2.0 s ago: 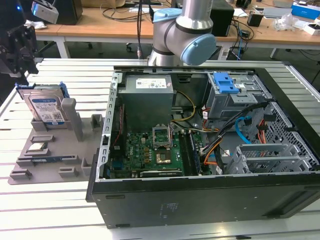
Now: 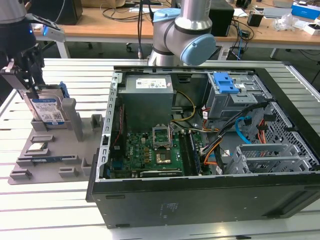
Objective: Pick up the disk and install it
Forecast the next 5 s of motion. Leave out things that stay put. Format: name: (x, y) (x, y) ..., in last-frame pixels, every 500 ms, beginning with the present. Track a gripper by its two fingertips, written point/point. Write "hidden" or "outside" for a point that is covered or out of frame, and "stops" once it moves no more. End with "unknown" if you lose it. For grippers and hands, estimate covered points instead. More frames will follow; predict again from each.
gripper: (48, 97)/(43, 109) (49, 99)/(44, 111) (50, 101)/(45, 112) (50, 102)/(46, 113) (51, 102)/(47, 114) (53, 102)/(50, 114) (54, 102)/(50, 114) (50, 102)/(46, 114) (50, 102)/(46, 114) (50, 104)/(47, 113) (50, 105)/(47, 112)

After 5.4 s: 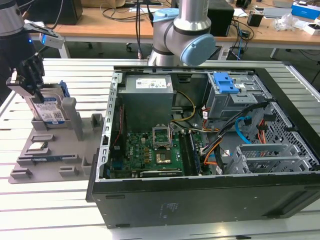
hard disk in blue caddy: (49, 105) (49, 105) (48, 104) (48, 103) (48, 102) (47, 100) (47, 99) (45, 96) (44, 94) (41, 86) (39, 82)
gripper: (50, 105)/(47, 112) (50, 105)/(47, 112) (49, 104)/(47, 111) (48, 103)/(46, 110) (48, 101)/(45, 108) (47, 100)/(45, 107) (46, 99)/(44, 106) (45, 97)/(43, 104) (43, 93)/(41, 100) (40, 87)/(38, 94) (37, 81)/(34, 88)

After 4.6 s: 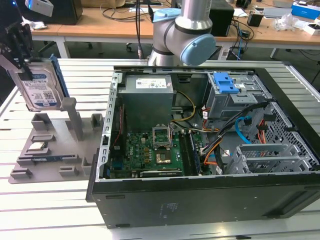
hard disk in blue caddy: (41, 85) (39, 81) (37, 76) (35, 71) (32, 66) (30, 60) (27, 54) (25, 48) (23, 43) (20, 37) (18, 31)
gripper: (39, 85)/(37, 92) (37, 80)/(34, 87) (35, 76)/(31, 83) (33, 72)/(29, 78) (30, 67)/(27, 74) (27, 61)/(24, 68) (25, 56)/(21, 63) (22, 50)/(18, 57) (19, 44)/(15, 50) (16, 37)/(12, 43) (14, 32)/(9, 38)

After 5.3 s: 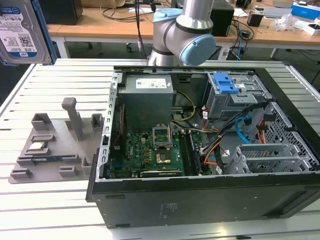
hard disk in blue caddy: (17, 28) (14, 23) (12, 17) (10, 12) (8, 8) (7, 6) (6, 4) (4, 3) (3, 1) stops
gripper: (12, 28)/(7, 34) (9, 22)/(4, 28) (6, 16)/(0, 22) (3, 11)/outside (1, 7)/outside outside outside outside outside outside outside

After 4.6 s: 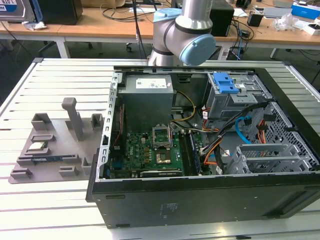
hard disk in blue caddy: (2, 1) (2, 0) (2, 0) (2, 0) (5, 0) (15, 0) (24, 0) (33, 0) (45, 0) (58, 0) (72, 0)

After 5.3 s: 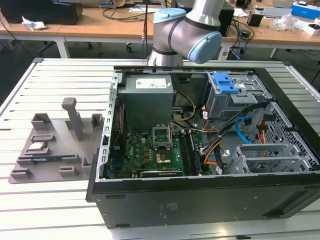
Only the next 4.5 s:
hard disk in blue caddy: (81, 0) (90, 0) (97, 0) (103, 0) (109, 0) (115, 0) (121, 0) (125, 0) (133, 0) (136, 0)

